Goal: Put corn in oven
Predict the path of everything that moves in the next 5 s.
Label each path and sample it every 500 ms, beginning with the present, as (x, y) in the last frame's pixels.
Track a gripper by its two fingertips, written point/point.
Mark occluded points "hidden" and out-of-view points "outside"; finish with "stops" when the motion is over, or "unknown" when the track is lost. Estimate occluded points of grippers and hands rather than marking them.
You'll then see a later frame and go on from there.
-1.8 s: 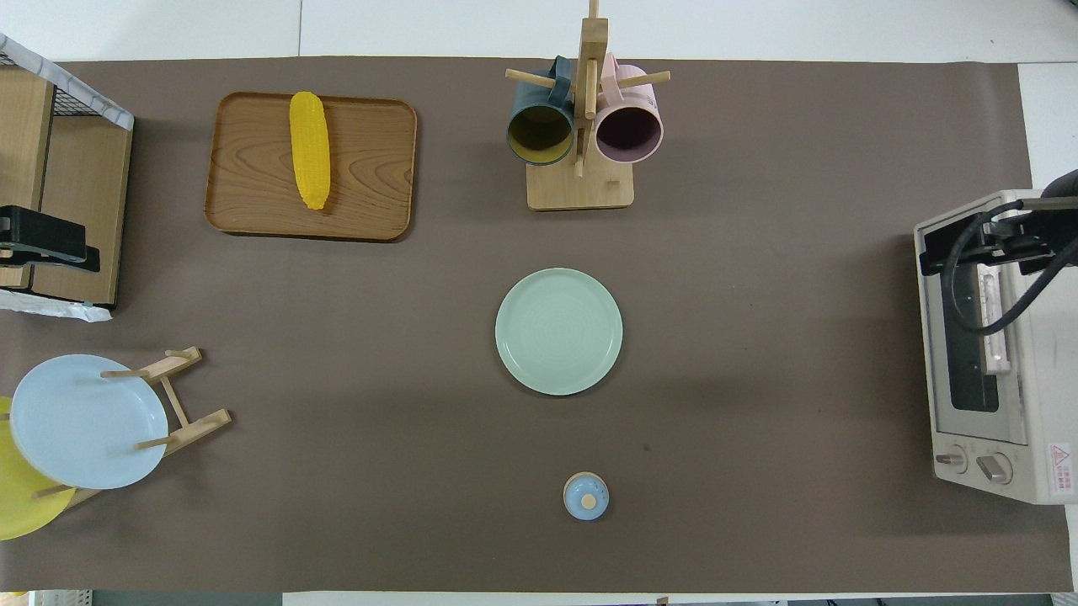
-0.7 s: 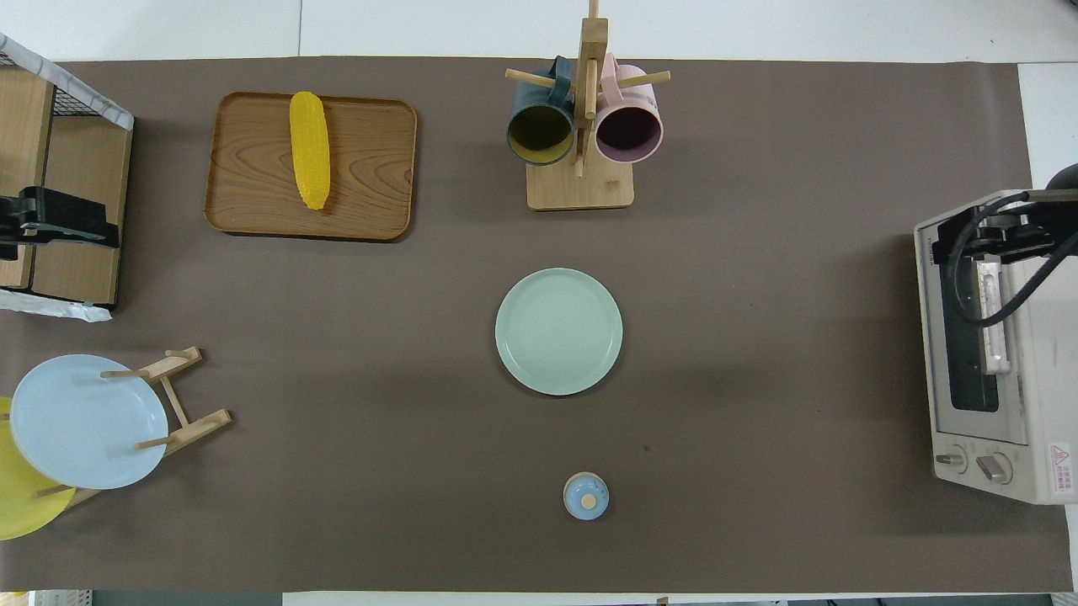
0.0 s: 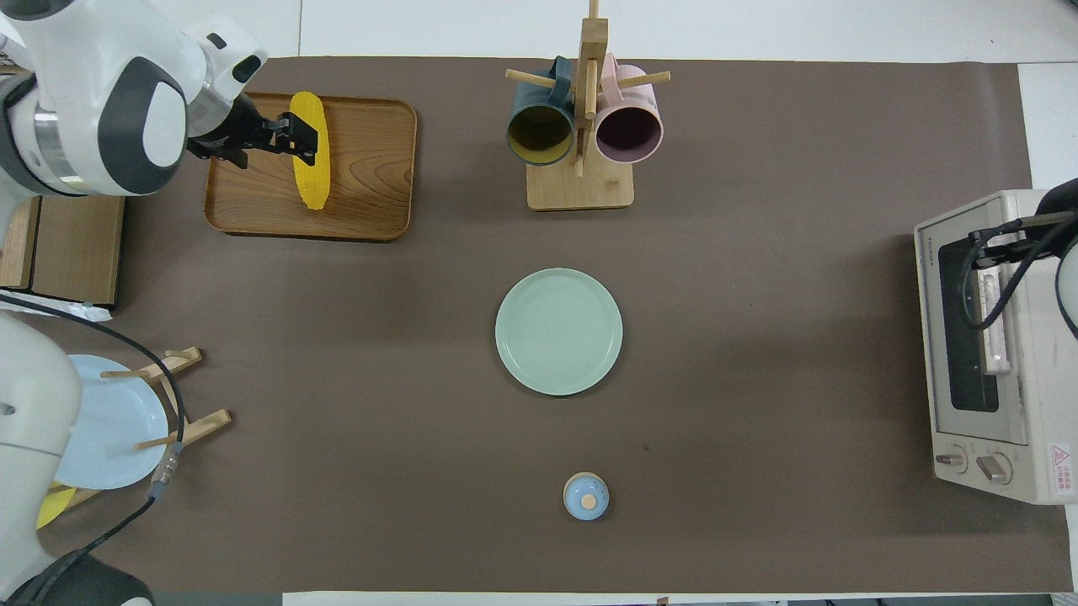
yellow corn cob: (310, 150) (310, 150) (310, 150) (307, 147) (343, 189) (445, 268) (535, 321) (551, 330) stops
toaster oven door with glass window: (970, 322) (970, 322) (970, 322) (954, 322) (930, 323) (907, 326) (890, 327) (877, 329) stops
robot's left gripper: (308, 159)/(246, 163) (325, 135)/(268, 136) (332, 141)/(281, 140) (327, 142)/(294, 141) (342, 152)/(304, 156) (477, 259)/(438, 262) (565, 304)/(528, 306) (570, 310)/(535, 311) (574, 314)/(518, 316) (491, 268)/(426, 277) (321, 218)/(243, 231)
robot's right gripper: (971, 260)/(971, 260) (980, 285)/(980, 285) (980, 293)/(979, 293) (945, 292)/(944, 292) (894, 292)/(893, 292) (854, 292)/(853, 292) (817, 295)/(817, 295) (805, 301)/(804, 301) (817, 278)/(816, 278) (943, 253)/(906, 254) (983, 253)/(896, 258)

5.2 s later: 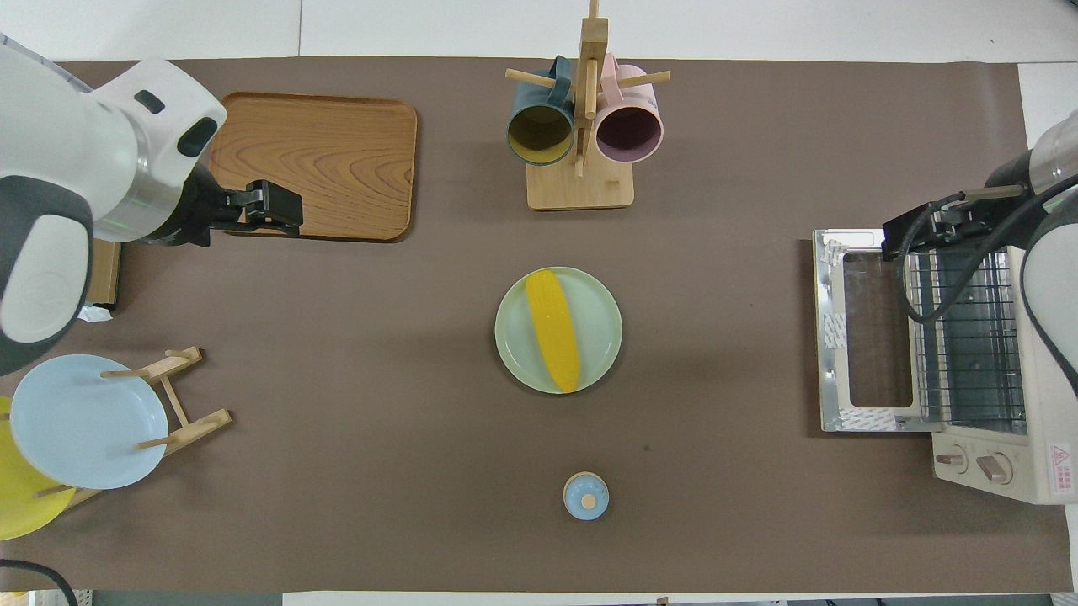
robot's left gripper: (284, 230)/(202, 240) (219, 293)/(128, 306) (185, 255)/(94, 270) (164, 236)/(75, 255) (159, 253)/(68, 272) (162, 263)/(69, 272) stops
robot's right gripper: (973, 246)/(886, 252) (959, 249)/(870, 255) (977, 251)/(886, 255) (977, 251)/(887, 255) (990, 247)/(898, 250) (993, 246)/(901, 248) (987, 239)/(895, 242) (971, 234)/(881, 235) (842, 310)/(778, 310) (785, 370)/(778, 370) (787, 389)/(786, 389)

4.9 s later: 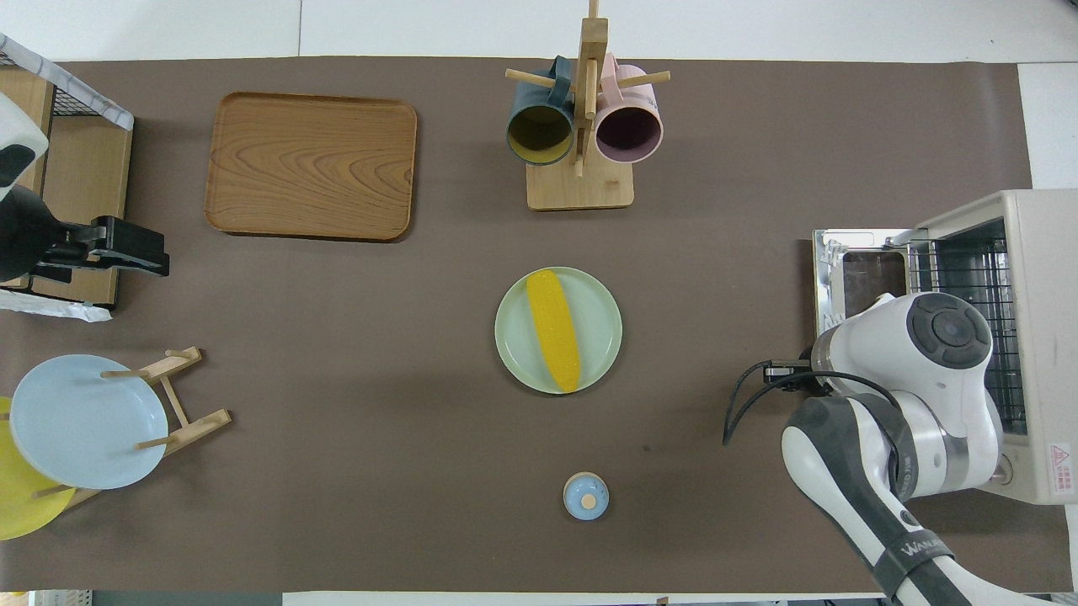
yellow corn cob: (552, 330) (552, 330) (552, 330) (552, 330) (552, 330) (556, 336) (596, 329) (650, 300) hidden hidden hidden
light green plate: (558, 332) (558, 332) (558, 332) (558, 332) (558, 332) (561, 337) (588, 330) (643, 301) hidden hidden hidden
robot's right gripper: (787, 387)/(787, 387) (735, 387)/(734, 386) (613, 361)/(565, 359) (510, 373)/(460, 373) (513, 355)/(477, 358) (513, 355)/(496, 357) (525, 344)/(523, 345) (598, 313)/(596, 313) (731, 346)/(729, 346) (834, 343)/(832, 344) (892, 336)/(890, 336)

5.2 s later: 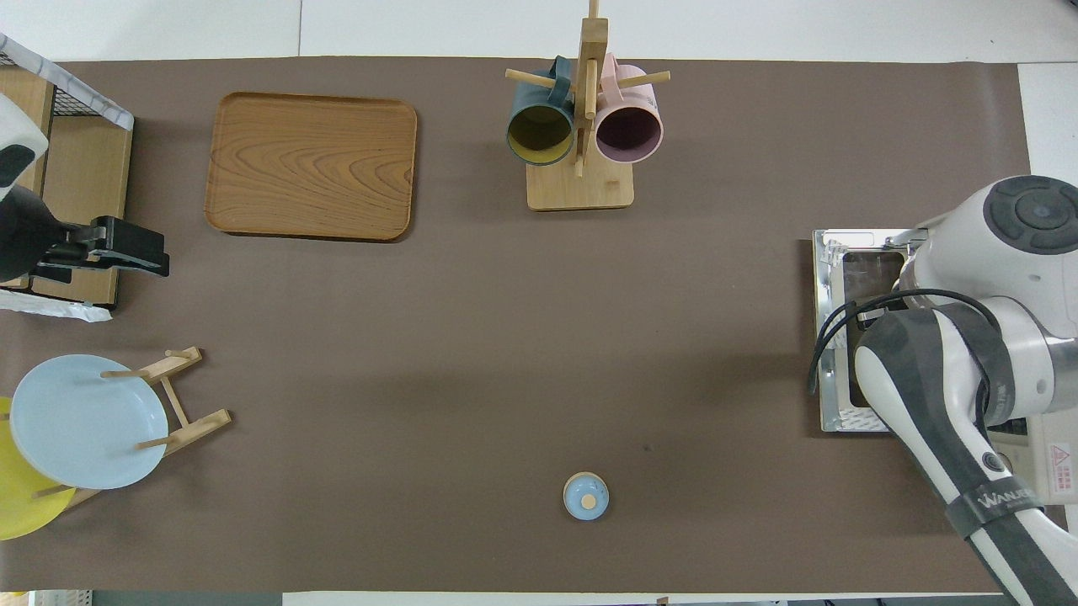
toaster oven door with glass window: (873, 330) (873, 330) (873, 330) (873, 330) (873, 330) (873, 330) (873, 330) (873, 330) (873, 330) (873, 330) (901, 327)
robot's right gripper: (893, 331)/(891, 332) (908, 327)/(906, 327) (915, 332)/(913, 333) (914, 335)/(904, 337) (911, 333)/(896, 335) (877, 336)/(860, 338) (791, 371)/(791, 371) (786, 384)/(786, 384) (805, 387)/(805, 387) (812, 387)/(811, 387) (851, 370)/(851, 370)

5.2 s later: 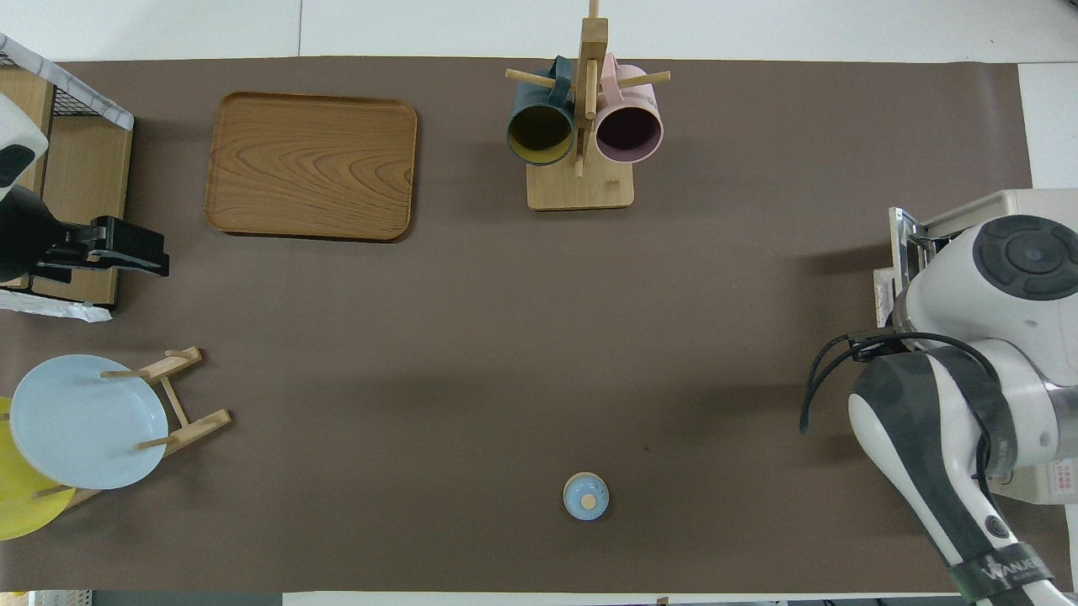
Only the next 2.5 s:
toaster oven door with glass window: (915, 325) (957, 322) (969, 322) stops
robot's right gripper: (890, 359)/(890, 359) (1004, 356)/(1003, 356) (1010, 340)/(1009, 340) (984, 298)/(970, 300) (991, 268)/(909, 281) (980, 263)/(890, 278)

